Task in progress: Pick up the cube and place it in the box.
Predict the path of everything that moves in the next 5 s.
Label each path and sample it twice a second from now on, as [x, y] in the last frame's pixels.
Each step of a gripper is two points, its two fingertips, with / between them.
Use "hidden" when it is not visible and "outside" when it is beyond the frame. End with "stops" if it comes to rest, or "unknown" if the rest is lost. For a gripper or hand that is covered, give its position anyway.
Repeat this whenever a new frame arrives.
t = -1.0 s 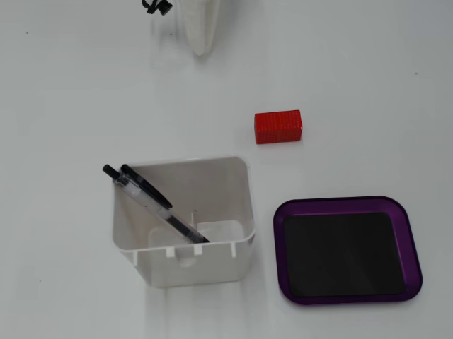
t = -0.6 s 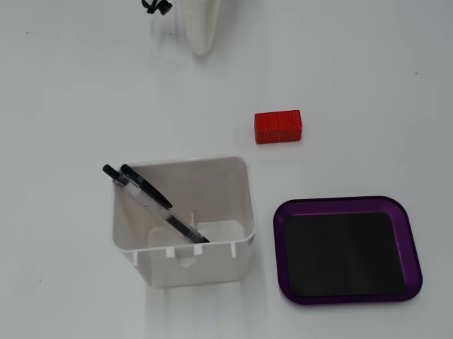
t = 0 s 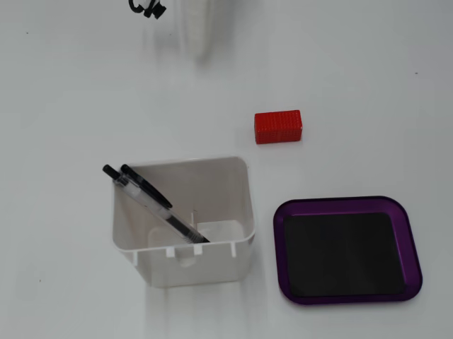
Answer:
red rectangular block: [278, 127] [278, 127] [278, 127] [278, 127] [278, 127] [277, 120] [311, 126] [358, 138] [368, 156] [365, 176] [362, 198]
white robot gripper: [197, 57]/[203, 53] [209, 49]/[212, 43] [240, 111]/[242, 92] [275, 139]/[273, 109] [281, 146]/[277, 113] [277, 139]/[275, 112] [313, 145]/[306, 120] [363, 157]/[350, 132] [373, 175]/[360, 150] [370, 195]/[358, 170] [367, 213]/[355, 187]

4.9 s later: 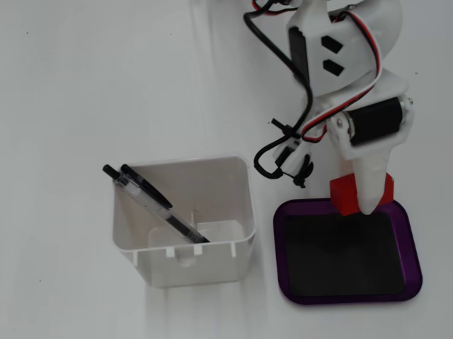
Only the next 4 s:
red rectangular block: [362, 194] [364, 228] [366, 249] stops
white robot gripper: [367, 213]/[356, 188] [365, 208]/[352, 183] [361, 155]/[345, 132] [340, 77]/[325, 62] [294, 74]/[288, 63] [248, 71]/[251, 65] [242, 63]/[246, 58] [243, 57]/[247, 53] [242, 57]/[246, 53]

